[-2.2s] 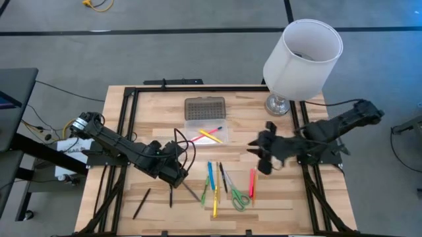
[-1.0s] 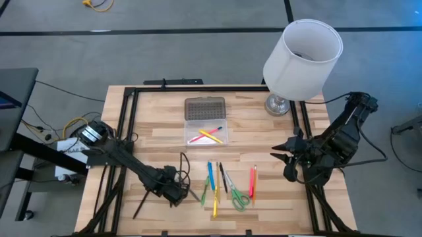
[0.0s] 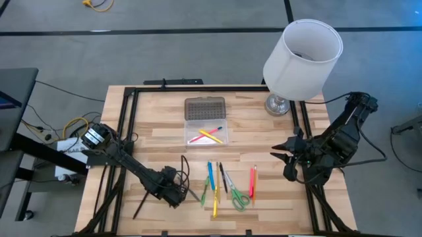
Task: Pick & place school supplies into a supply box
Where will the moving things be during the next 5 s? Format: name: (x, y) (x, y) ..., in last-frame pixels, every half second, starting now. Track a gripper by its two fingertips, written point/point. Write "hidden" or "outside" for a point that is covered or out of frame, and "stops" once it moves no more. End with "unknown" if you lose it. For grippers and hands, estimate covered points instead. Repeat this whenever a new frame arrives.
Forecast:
robot's left gripper: (166, 185)/(171, 187) (166, 183)/(171, 185) (168, 183)/(169, 184) (168, 183)/(169, 184) (167, 183)/(170, 184) (168, 183)/(170, 184) (169, 183)/(170, 183) (176, 176)/(177, 176) (196, 145)/(197, 146) (209, 121)/(209, 122) (204, 126)/(204, 127)
robot's right gripper: (271, 153)/(272, 148) (271, 152)/(272, 148) (271, 152)/(272, 148) (271, 152)/(272, 148) (271, 152)/(272, 148) (271, 152)/(272, 148) (271, 152)/(272, 147) (271, 152)/(272, 147) (270, 153)/(271, 148) (265, 157)/(266, 152) (257, 157)/(260, 153)

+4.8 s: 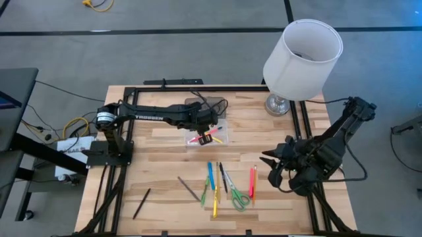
robot's left gripper: (206, 124)/(207, 125) (206, 126)/(207, 129) (207, 138)/(209, 143) (196, 152)/(197, 159) (177, 151)/(179, 158) (176, 153)/(179, 160) (176, 153)/(179, 160) (177, 154)/(180, 161) (177, 158)/(180, 164) stops
robot's right gripper: (260, 157)/(262, 153) (256, 156)/(258, 152) (260, 158)/(262, 155) (252, 175)/(255, 174) (250, 184)/(254, 183) (249, 182)/(252, 181) (249, 183)/(253, 182) (249, 181)/(252, 179) (248, 178)/(248, 177) stops

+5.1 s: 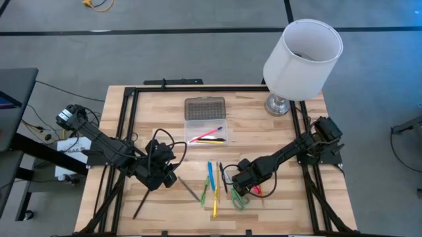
pink highlighter: (252, 182) (252, 182) (252, 182) (252, 182) (252, 182) (251, 182) (244, 177) (227, 159) (216, 136) (213, 128) (211, 130)
robot's right gripper: (246, 178)/(249, 177) (247, 179)/(249, 177) (248, 178)/(248, 177) (247, 178)/(248, 177) (247, 178)/(248, 177) (247, 178)/(248, 177) (241, 174)/(242, 174) (222, 163)/(223, 163) (214, 132)/(214, 132) (210, 124)/(210, 124) (208, 129)/(208, 128)

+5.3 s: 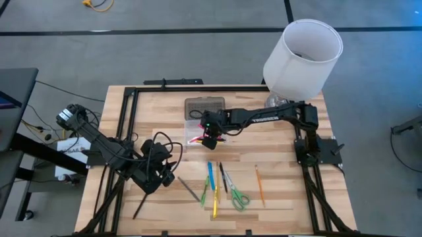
robot's left gripper: (173, 156)/(177, 162) (173, 155)/(177, 161) (167, 163)/(171, 169) (151, 187)/(155, 192) (140, 200)/(144, 204) (140, 201)/(144, 204) (140, 199)/(144, 202) (142, 198)/(146, 201) stops
robot's right gripper: (208, 132)/(208, 131) (208, 133)/(210, 129) (210, 136)/(213, 130) (231, 155)/(234, 150) (232, 162)/(235, 157) (230, 163)/(233, 158) (229, 163)/(232, 158) (228, 162)/(231, 157) (226, 158)/(229, 153) stops

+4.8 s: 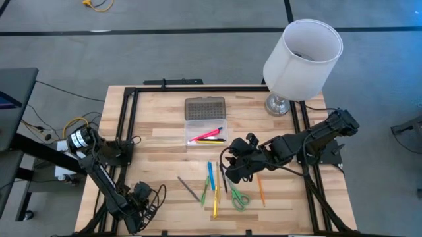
robot's left gripper: (144, 198)/(145, 199) (146, 198)/(146, 198) (157, 186)/(157, 187) (173, 161)/(173, 161) (197, 139)/(198, 140) (205, 129)/(205, 129) (205, 126)/(205, 126) (204, 124)/(206, 128) (204, 135)/(206, 140) (195, 156)/(195, 162) (187, 170)/(186, 176)
robot's right gripper: (226, 158)/(229, 153) (226, 158)/(229, 153) (226, 159)/(229, 154) (228, 165)/(231, 160) (229, 166)/(232, 162) (229, 166)/(233, 161) (230, 166)/(233, 162) (229, 166)/(233, 162) (232, 168)/(236, 163) (237, 180)/(241, 176) (259, 181)/(265, 179)

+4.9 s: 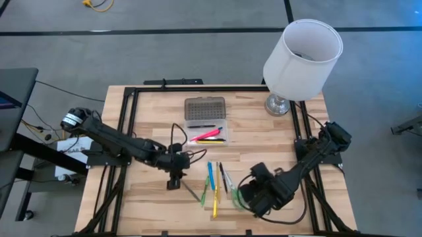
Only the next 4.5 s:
robot's right gripper: (254, 182)/(259, 180) (255, 185)/(260, 183) (257, 185)/(261, 184) (257, 185)/(262, 184) (262, 189)/(265, 188) stops

